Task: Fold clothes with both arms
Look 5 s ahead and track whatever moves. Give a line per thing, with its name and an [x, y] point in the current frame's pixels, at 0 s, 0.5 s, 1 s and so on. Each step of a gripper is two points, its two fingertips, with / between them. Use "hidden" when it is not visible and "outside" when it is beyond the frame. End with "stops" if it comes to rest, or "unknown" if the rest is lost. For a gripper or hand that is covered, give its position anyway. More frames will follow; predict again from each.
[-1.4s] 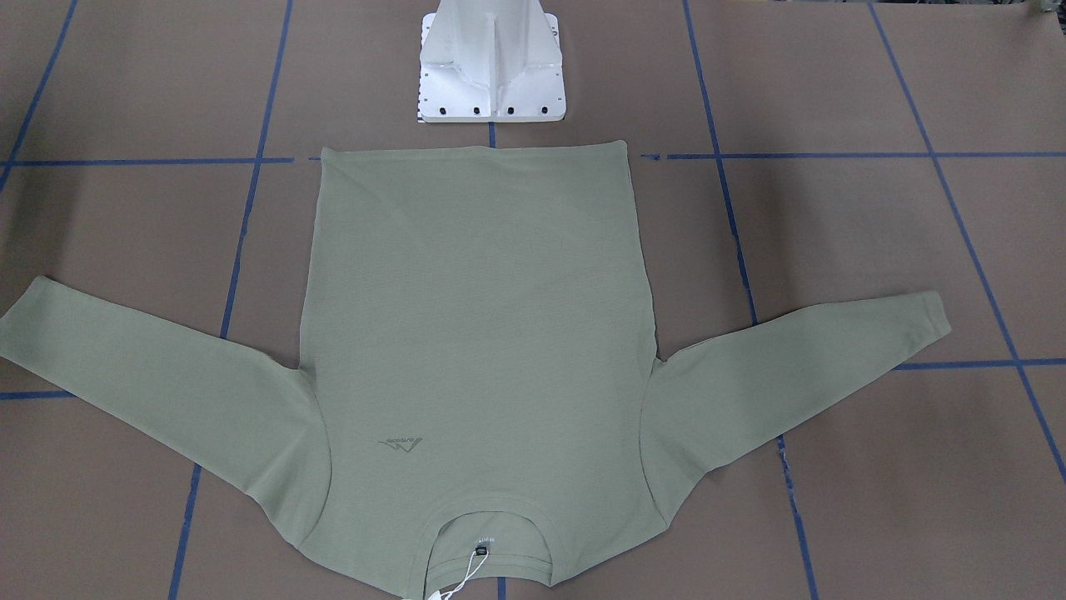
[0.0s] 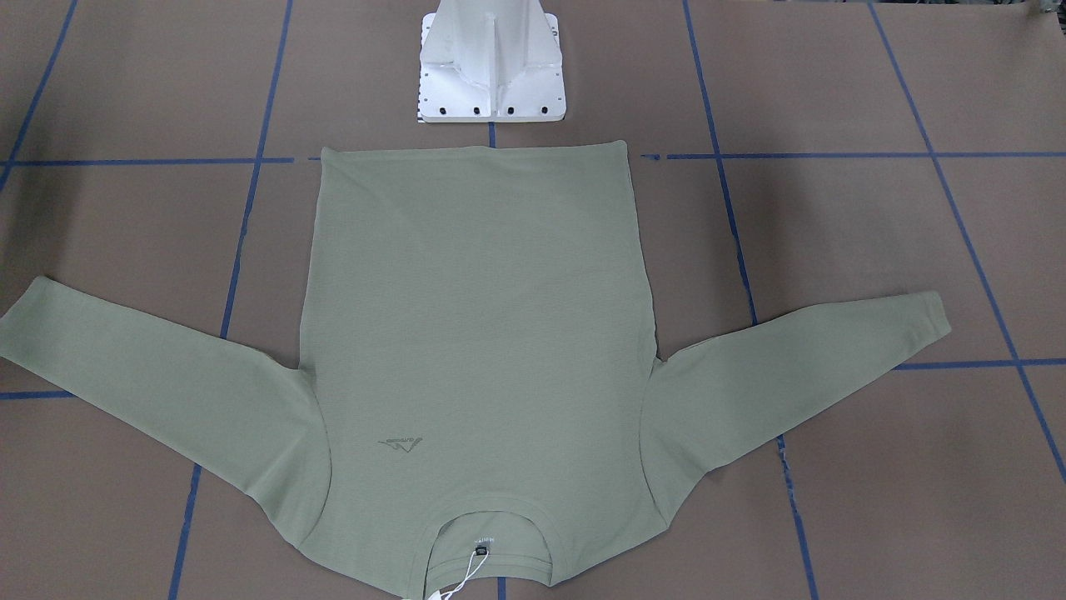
robot's right gripper: outside outside outside [22, 298]/outside [40, 298]/outside [41, 299]/outside [36, 304]/outside [24, 308]/[19, 308] [38, 304]/[36, 305] [85, 331]/[83, 331] [185, 372]/[182, 373]

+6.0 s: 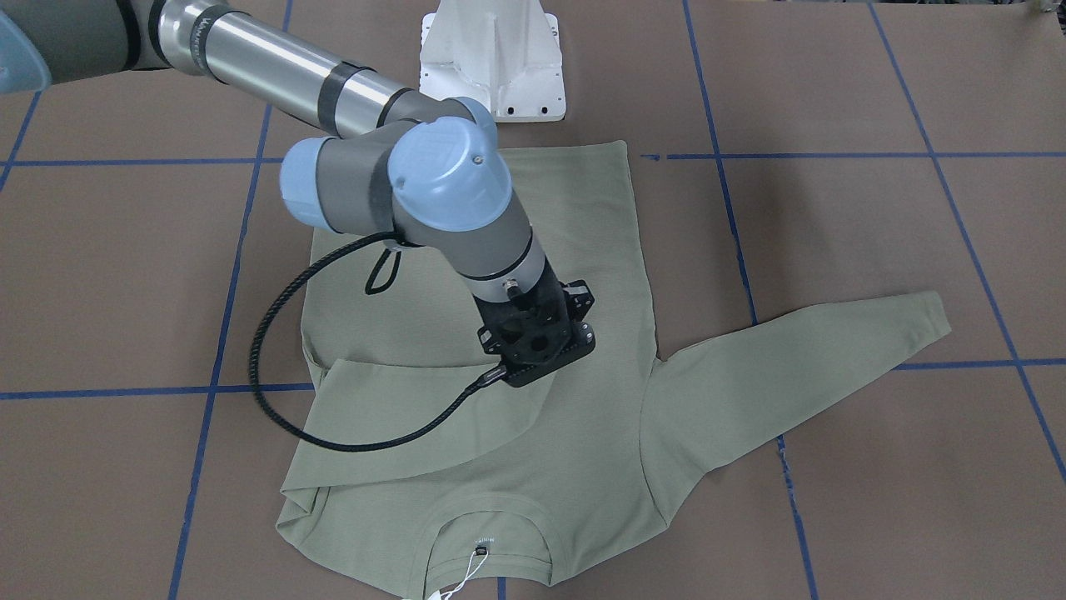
robot's left gripper: outside outside outside outside outside [1030, 282]/[974, 281] [976, 291]/[931, 301] [960, 298]/[917, 308] [946, 300]/[904, 310] [940, 306]/[905, 314] [926, 312]/[913, 315]
robot's right gripper: [550, 355]/[548, 356] [588, 339]/[585, 340] [649, 306]/[636, 315] [697, 273]/[640, 303] [642, 284]/[573, 303] [445, 307]/[374, 317] [285, 314]/[210, 330] [253, 313]/[177, 329] [255, 310]/[180, 327] stops

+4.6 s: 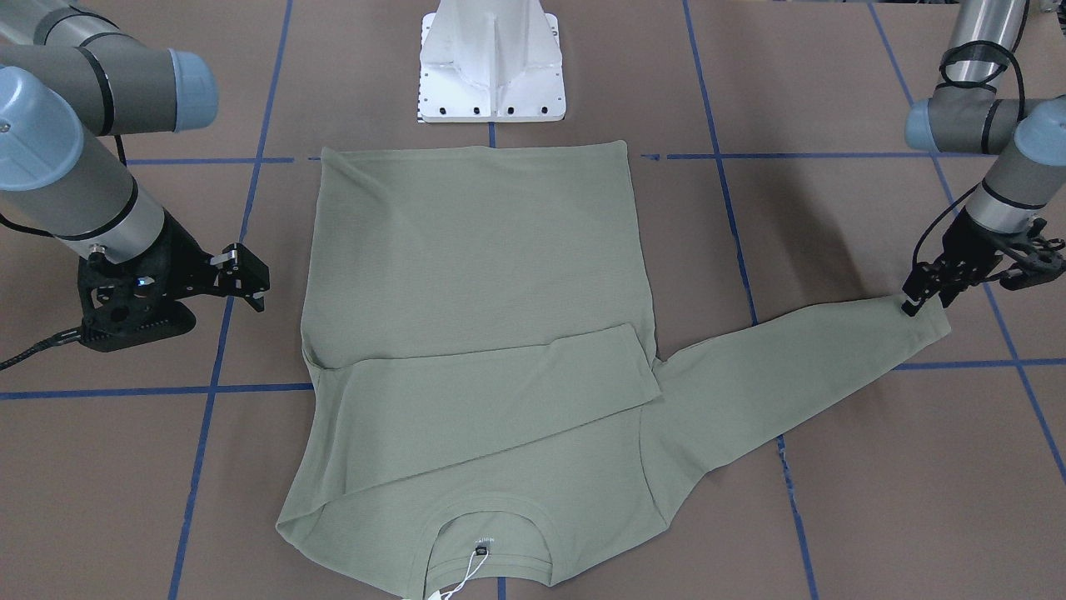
green long-sleeved shirt: [513, 372] [513, 372] [511, 372] [505, 372] [496, 372] [487, 372] [482, 371] stops
robot's left gripper: [939, 307]/[906, 314] [921, 313]/[918, 314] [899, 313]/[898, 313] [828, 343]/[827, 343] [657, 362]/[656, 363] [477, 325]/[476, 325] [392, 315]/[392, 315] [360, 301]/[359, 302] [355, 301]/[318, 314] [462, 300]/[406, 315] [575, 237]/[517, 243]
robot's right gripper: [256, 306]/[181, 324] [257, 302]/[182, 320] [240, 300]/[166, 316] [206, 300]/[131, 315] [167, 304]/[91, 319] [155, 304]/[79, 318] [151, 302]/[75, 315] [135, 300]/[59, 314] [128, 298]/[52, 313] [143, 287]/[67, 299] [229, 252]/[164, 260]

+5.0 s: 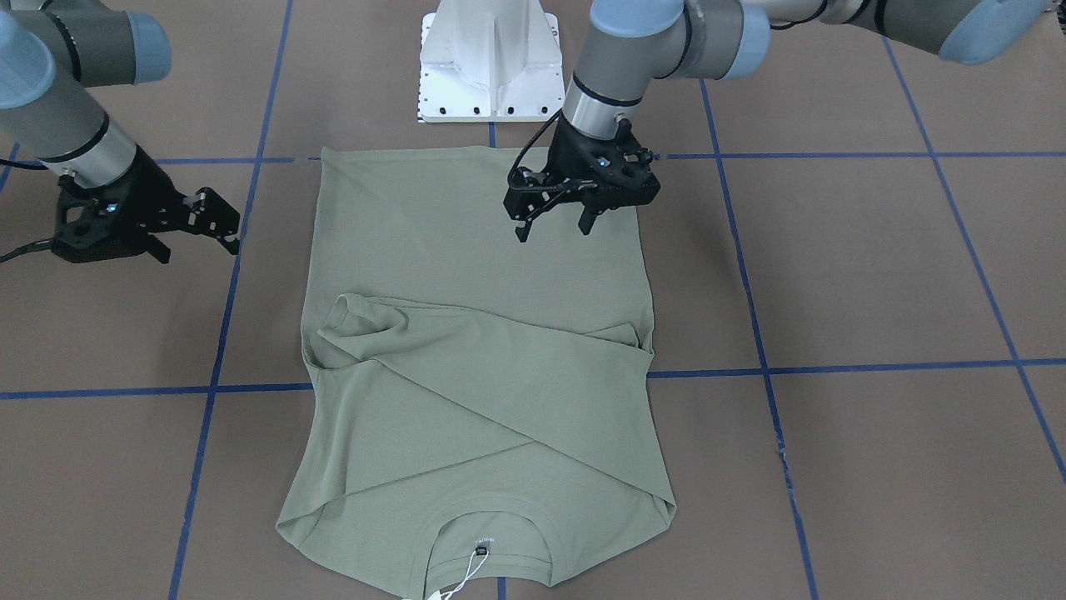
robot's left gripper: [580, 233]/[522, 239] [617, 208]/[557, 207] [617, 202]/[556, 200] [615, 200]/[554, 197] [615, 201]/[554, 198] [615, 200]/[554, 198] [618, 202]/[558, 200] [626, 185]/[574, 192] [637, 162]/[591, 175] [636, 152]/[597, 165] [631, 152]/[600, 163]
robot's right gripper: [235, 249]/[171, 257] [321, 199]/[265, 203] [355, 171]/[304, 174] [354, 170]/[305, 171] [353, 167]/[308, 169] [342, 166]/[330, 166] [340, 159]/[339, 159] [350, 152]/[348, 152] stops

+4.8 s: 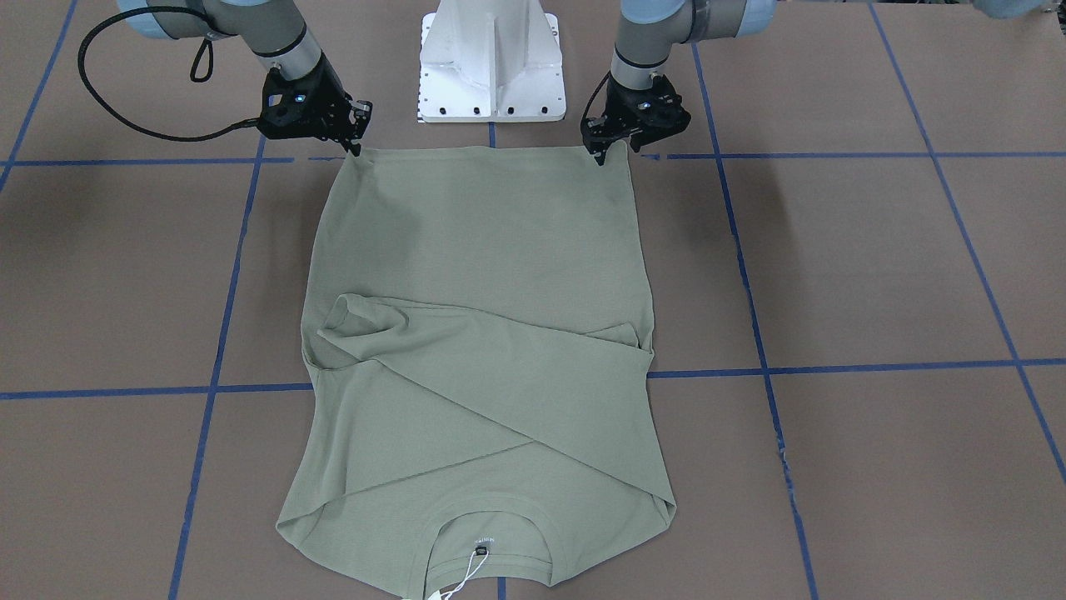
green long-sleeved shirt: [480, 370] [480, 370] [480, 370] [480, 370] [480, 370] [480, 368] [480, 366] [480, 364] [483, 314] [482, 297] [482, 295]
robot's left gripper: [633, 151]/[598, 163] [633, 152]/[602, 163] [633, 151]/[605, 161] [629, 150]/[606, 159] [630, 151]/[608, 159] [627, 151]/[611, 157] [617, 152]/[616, 152] [624, 127]/[623, 127] [620, 74]/[619, 74] [616, 32]/[615, 32] [628, 95]/[627, 95]
robot's right gripper: [358, 153]/[357, 153] [358, 153]/[356, 153] [356, 155]/[354, 155] [355, 156]/[353, 156] [353, 157]/[352, 157] [352, 159]/[350, 159] [351, 159]/[349, 159] [344, 146]/[343, 146] [332, 90]/[330, 90] [320, 52]/[319, 52] [309, 133]/[307, 134]

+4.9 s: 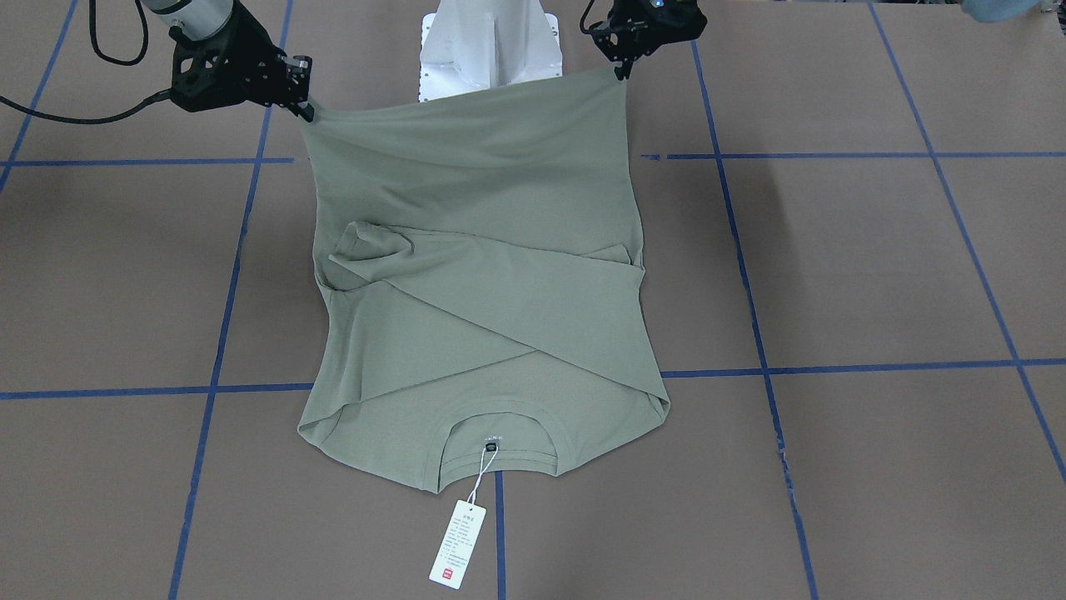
green long-sleeved shirt: [481, 290] [483, 313] [485, 337] [487, 354] stops
robot's left gripper: [620, 76]/[619, 76] [661, 149]/[660, 149] [672, 216]/[670, 217] [691, 319]/[690, 319] [694, 367]/[693, 367] [693, 379]/[692, 379] [687, 386]/[686, 387] [690, 393]/[689, 393] [709, 392]/[679, 399] [720, 380]/[660, 393] [712, 366]/[651, 377]
robot's right gripper: [312, 115]/[310, 115] [316, 210]/[314, 210] [314, 310]/[312, 310] [312, 392]/[310, 392] [320, 424]/[318, 424] [313, 429]/[311, 429] [304, 434]/[302, 434] [308, 434]/[303, 433] [326, 434]/[290, 427] [345, 392]/[288, 386] [334, 296]/[281, 296]

